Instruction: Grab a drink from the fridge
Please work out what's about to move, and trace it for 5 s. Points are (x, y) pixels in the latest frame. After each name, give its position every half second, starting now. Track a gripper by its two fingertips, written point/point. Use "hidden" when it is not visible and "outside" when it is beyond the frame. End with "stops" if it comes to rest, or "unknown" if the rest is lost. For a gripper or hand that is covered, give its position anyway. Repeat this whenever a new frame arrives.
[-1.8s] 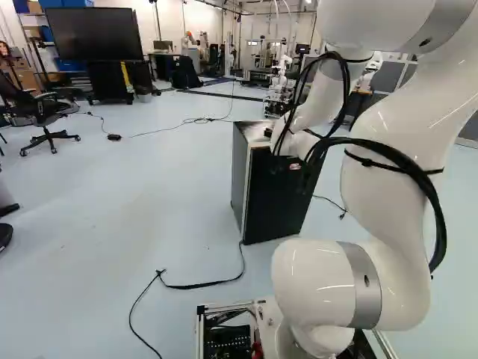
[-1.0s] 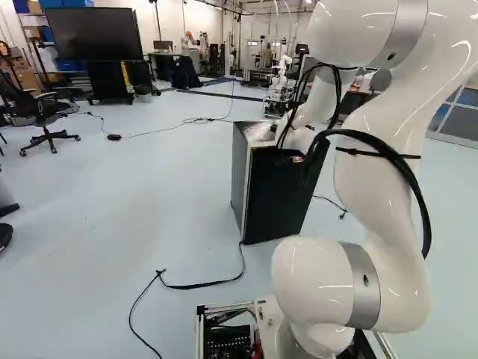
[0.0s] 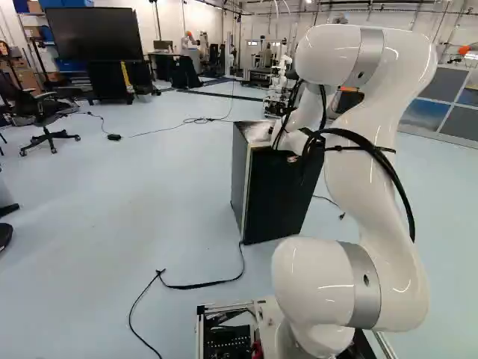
robot gripper: (277, 130)/(299, 130) (279, 129)/(296, 129) (281, 125)/(294, 125) (281, 122)/(294, 122) (280, 121)/(294, 121) (278, 121)/(292, 121) (274, 124)/(288, 124) (268, 128)/(284, 128) (263, 137)/(280, 137) (260, 149)/(277, 148) (258, 158)/(276, 157)

